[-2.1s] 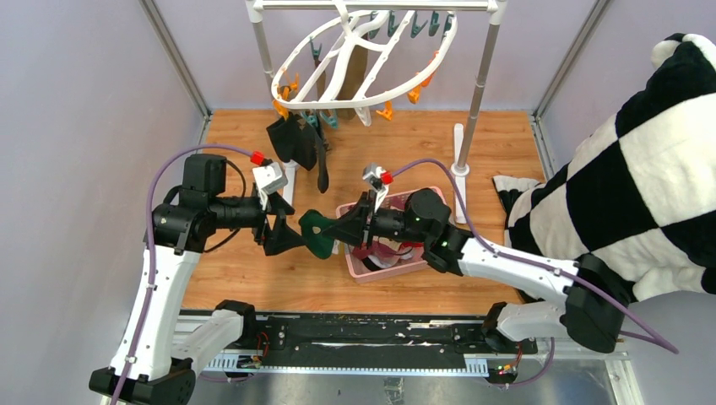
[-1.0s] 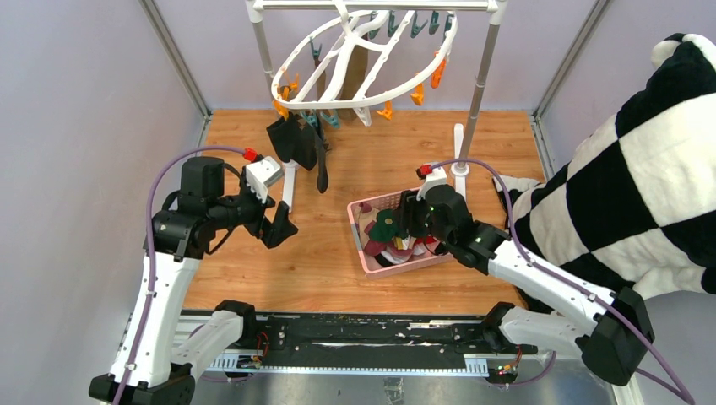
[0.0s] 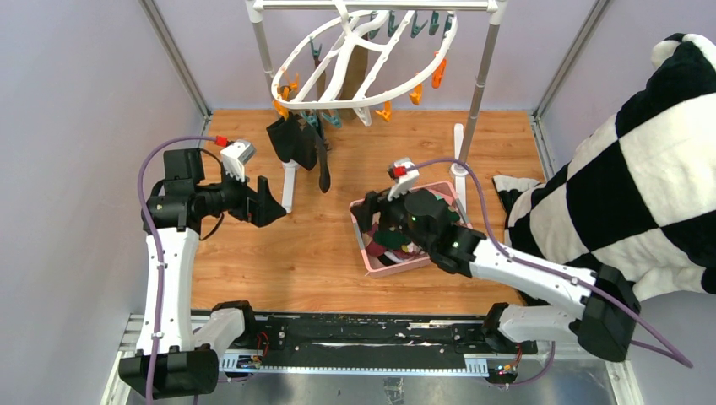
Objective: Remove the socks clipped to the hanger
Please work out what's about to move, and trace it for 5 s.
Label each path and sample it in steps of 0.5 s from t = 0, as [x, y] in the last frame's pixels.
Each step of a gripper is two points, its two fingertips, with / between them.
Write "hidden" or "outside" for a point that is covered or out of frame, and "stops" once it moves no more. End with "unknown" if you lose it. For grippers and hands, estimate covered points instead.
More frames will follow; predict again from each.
black sock: [322, 160] [318, 163] [313, 166] [313, 173] [317, 183] [322, 193] [320, 189] [318, 184] [315, 183] [315, 182] [314, 203]
left gripper: [266, 180]/[286, 213] [265, 180]/[287, 213] [264, 180]/[288, 213] [271, 182]/[293, 211] [286, 184]/[301, 207] [301, 187]/[310, 204] [308, 191]/[312, 199] [305, 192]/[308, 200] [304, 193]/[307, 201] [304, 195]/[307, 202] [304, 200]/[305, 208]
right gripper: [366, 197]/[360, 228] [339, 183]/[339, 208] [312, 169]/[317, 188] [306, 175]/[312, 189] [314, 194]/[319, 206] [323, 214]/[326, 223] [337, 203]/[318, 225] [335, 151]/[317, 167] [318, 132]/[313, 147] [317, 122]/[312, 131] [317, 136]/[309, 149]

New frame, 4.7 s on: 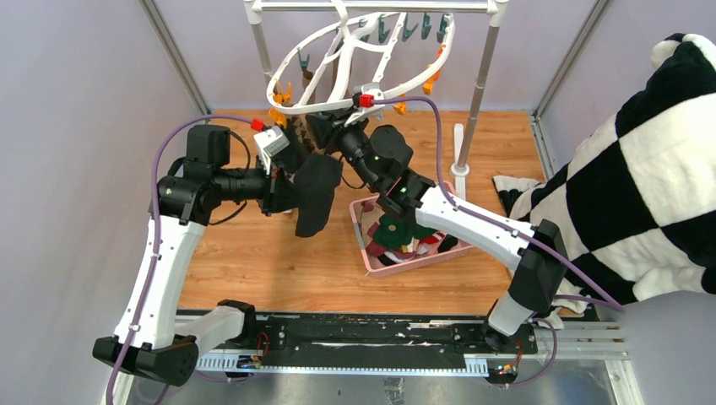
black sock: [317, 194] [311, 211] [308, 224] [319, 223] [372, 227] [417, 230] stops
black sock: [291, 149] [292, 148] [293, 148] [293, 148] [293, 148] [292, 148] [292, 148] [292, 148] [293, 149] [297, 160] [326, 177]
brown argyle sock: [301, 145] [304, 147] [305, 148] [304, 148] [304, 148] [303, 148] [303, 148] [303, 148] [303, 148] [294, 151] [297, 172]
left gripper: [304, 195]/[307, 202] [303, 206]/[304, 214] [301, 215]/[301, 223] [297, 204]/[306, 233] [283, 191]/[296, 222] [268, 177]/[286, 209] [253, 161]/[275, 197] [241, 153]/[268, 188] [234, 156]/[263, 191] [233, 160]/[266, 194] [260, 177]/[285, 205]
right gripper: [317, 115]/[308, 121] [318, 155]/[310, 176] [317, 198]/[312, 219] [324, 216]/[324, 223] [382, 208]/[381, 226] [431, 201]/[430, 229] [413, 197]/[410, 226] [339, 175]/[334, 206] [284, 152]/[279, 177] [296, 151]/[293, 163] [327, 173]/[328, 180]

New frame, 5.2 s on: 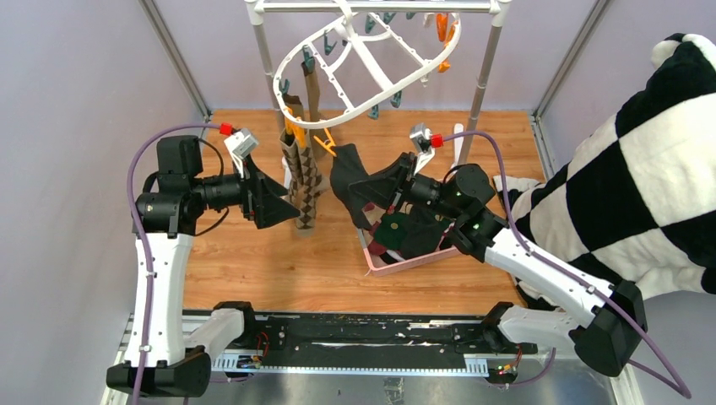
black sock: [350, 185] [330, 190] [328, 192] [321, 197] [316, 199] [314, 201] [312, 206] [306, 217] [305, 220] [325, 224] [379, 228]
brown argyle sock: [307, 188] [307, 159] [304, 170] [305, 164] [303, 168] [302, 170] [303, 169] [312, 165] [321, 163] [302, 167] [310, 164]
brown argyle sock: [293, 173] [299, 150] [299, 163] [299, 159] [297, 161] [297, 162] [297, 162] [298, 158] [296, 153] [287, 149] [292, 142]
left gripper: [286, 190]/[301, 214] [306, 191]/[314, 213] [314, 195]/[321, 214] [312, 200]/[315, 207] [311, 202]/[313, 209] [310, 203]/[312, 210] [309, 204]/[311, 211] [307, 210]/[308, 216] [304, 213]/[304, 220] [298, 212]/[303, 224] [287, 202]/[303, 228]
right gripper: [349, 185]/[350, 191] [328, 191]/[329, 197] [327, 191]/[328, 197] [335, 175]/[325, 188] [323, 159]/[312, 169] [318, 141]/[310, 149] [318, 138]/[311, 147] [322, 167]/[311, 192] [327, 204]/[320, 231] [336, 219]/[337, 226] [389, 218]/[392, 229]

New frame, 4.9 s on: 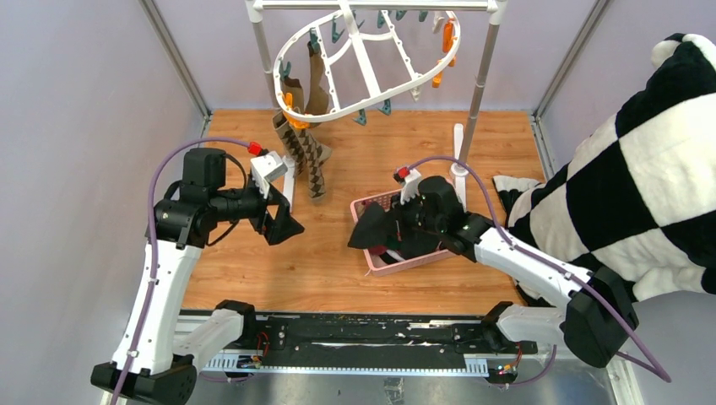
black sock: [377, 227] [394, 235] stops
brown argyle sock: [312, 163] [293, 169] [301, 166] [293, 167] [296, 168] [293, 169] [298, 169] [309, 186] [308, 200] [306, 212] [301, 206]
brown argyle sock: [293, 142] [286, 143] [291, 141] [286, 140] [285, 139] [281, 139] [280, 139] [288, 141] [310, 157] [330, 171] [323, 171]
left gripper: [289, 204]/[304, 229] [271, 186]/[292, 216] [252, 173]/[280, 205] [246, 165]/[273, 200] [238, 159]/[266, 194] [237, 159]/[264, 195] [237, 161]/[263, 197] [246, 168]/[274, 201] [269, 182]/[289, 211] [291, 196]/[302, 221] [300, 213]/[306, 227]
right gripper: [387, 222]/[389, 229] [405, 194]/[410, 225] [410, 209]/[413, 233] [361, 193]/[358, 222] [321, 161]/[308, 190] [325, 145]/[276, 163] [302, 157]/[292, 162] [311, 164]/[309, 171] [305, 187]/[304, 193] [298, 208]/[299, 214] [302, 202]/[298, 211]

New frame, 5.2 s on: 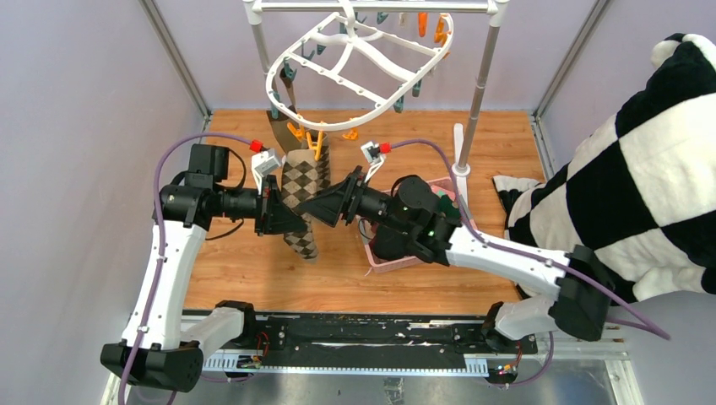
brown argyle sock: [299, 204] [298, 207] [299, 208] [299, 205] [299, 213] [299, 221] [298, 230] [333, 223] [392, 224] [419, 234] [418, 234]
left gripper: [304, 222]/[308, 229] [304, 222]/[308, 228] [304, 222]/[308, 228] [304, 222]/[308, 228] [303, 224]/[306, 231] [302, 227]/[305, 235] [301, 227]/[305, 241] [297, 224]/[305, 250] [292, 220]/[305, 251] [283, 208]/[301, 239] [272, 194]/[294, 225]
right gripper: [304, 199]/[298, 209] [316, 156]/[299, 165] [307, 140]/[295, 146] [312, 125]/[305, 131] [315, 152]/[304, 167] [318, 180]/[303, 205] [307, 205]/[300, 222] [335, 203]/[336, 209] [410, 208]/[411, 215] [442, 212]/[446, 224] [439, 206]/[444, 222]

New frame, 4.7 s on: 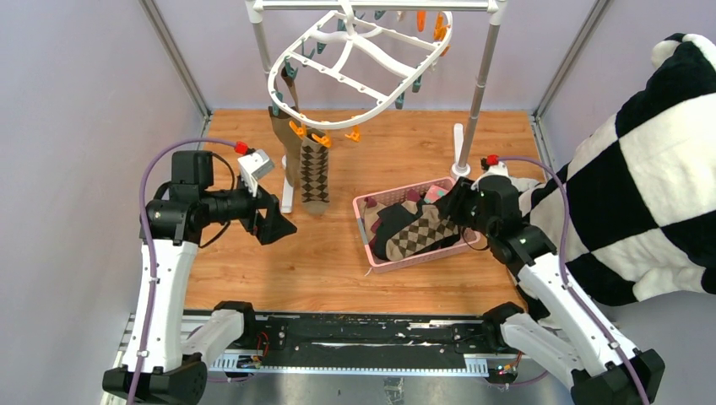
brown argyle sock: [314, 176] [314, 176] [315, 176] [316, 176] [316, 176] [321, 171] [322, 174] [326, 187] [323, 208] [318, 211] [318, 207]
white round clip hanger: [359, 67] [359, 67] [359, 67] [359, 67] [359, 67] [359, 67] [357, 66] [352, 67] [348, 69] stops
left gripper: [277, 199]/[298, 230] [267, 189]/[291, 220] [254, 184]/[279, 218] [241, 180]/[266, 216] [231, 179]/[256, 218] [231, 186]/[259, 223] [249, 201]/[270, 229] [279, 208]/[288, 234] [299, 206]/[303, 236] [306, 213]/[311, 238] [308, 222]/[310, 229]
right gripper: [437, 202]/[444, 218] [441, 209]/[443, 225] [396, 191]/[378, 208] [351, 172]/[312, 192] [321, 152]/[267, 172] [321, 152]/[301, 158] [322, 158]/[315, 161] [317, 179]/[315, 185] [310, 206]/[310, 212] [305, 212]/[304, 218] [308, 208]/[304, 216]

